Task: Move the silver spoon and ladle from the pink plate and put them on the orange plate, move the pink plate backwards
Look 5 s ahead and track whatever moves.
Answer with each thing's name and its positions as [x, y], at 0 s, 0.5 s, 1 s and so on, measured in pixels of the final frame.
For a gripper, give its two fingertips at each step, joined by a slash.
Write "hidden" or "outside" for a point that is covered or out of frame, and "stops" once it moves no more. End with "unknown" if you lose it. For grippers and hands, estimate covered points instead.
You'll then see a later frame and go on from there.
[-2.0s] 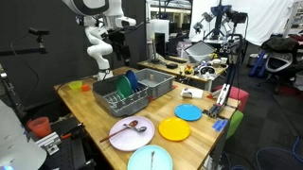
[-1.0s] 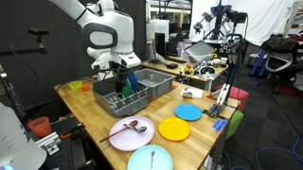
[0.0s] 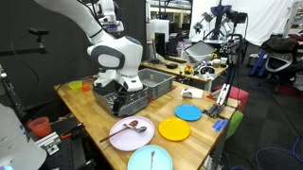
gripper: [117, 115]/[123, 104] [115, 127]/[120, 117] [115, 124]/[120, 115] [118, 125]/[123, 116] [118, 127]/[125, 118] [117, 129]/[124, 121] [117, 131]/[124, 123] [118, 131]/[125, 123] [117, 130]/[125, 123] [120, 128]/[124, 124] [121, 127]/[122, 125]

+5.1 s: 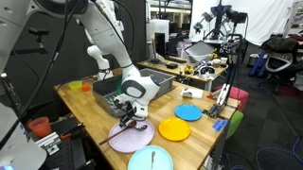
silver spoon: [137, 127] [138, 117] [142, 104] [151, 82] [161, 91] [166, 101] [165, 111] [167, 123] stops
gripper: [121, 127]/[122, 125] [124, 120]/[125, 119] [126, 98]/[128, 96] [136, 72]/[138, 71] [147, 81]/[149, 79] [154, 94]/[155, 93] [152, 103]/[154, 102] [153, 115]/[155, 114] [155, 117]/[157, 115] [154, 116]/[157, 113] [153, 116]/[158, 112]

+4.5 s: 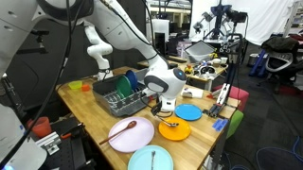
gripper: [154, 116]/[157, 113] [153, 116]/[158, 112] [151, 118]/[157, 113] [139, 123]/[145, 114] [126, 127]/[128, 119] [121, 133]/[118, 124] [120, 135]/[113, 127] [121, 134]/[114, 127] [123, 135]/[116, 128] [124, 137]/[117, 130] [122, 137]/[119, 134]

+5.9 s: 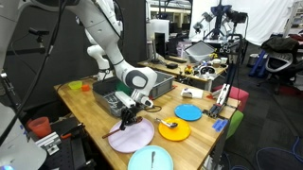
brown wooden ladle: [124, 127] [131, 113] [144, 110] [151, 111] [156, 115] [154, 119] [153, 122] [154, 122] [154, 123] [155, 123] [157, 125]
gripper: [123, 130]/[122, 129] [128, 115]/[127, 114] [141, 113]/[141, 112] [144, 114]/[144, 113] [151, 116]/[152, 115] [149, 123]/[150, 122] [147, 122]/[147, 121] [147, 124]/[147, 123] [148, 124]/[149, 123] [149, 124]/[150, 123] [152, 126]/[152, 125]

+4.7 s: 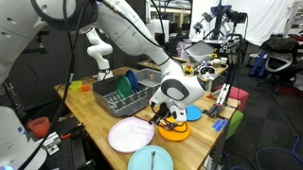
brown wooden ladle: [156, 124] [157, 125] [161, 128] [163, 129] stops
gripper: [150, 124]/[151, 123] [152, 127]/[153, 126] [155, 128]/[157, 125] [154, 128]/[158, 119] [142, 128]/[150, 118] [123, 136]/[130, 125] [111, 143]/[116, 132] [109, 147]/[113, 135] [107, 147]/[114, 133] [109, 149]/[118, 135] [113, 152]/[124, 139]

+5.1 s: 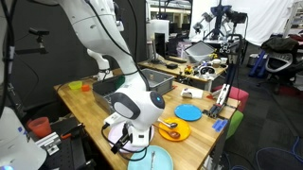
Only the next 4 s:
pink plate: [131, 135] [131, 135] [130, 135] [128, 133] [125, 126] [122, 122] [125, 117] [135, 107] [145, 97]
gripper: [114, 152]/[126, 139] [109, 155]/[117, 148] [111, 154]/[115, 150] [113, 148]/[114, 147] [106, 134]/[107, 134] [105, 128]/[105, 127] [106, 124]/[107, 123] [111, 117]/[112, 117] [126, 105]/[126, 104]

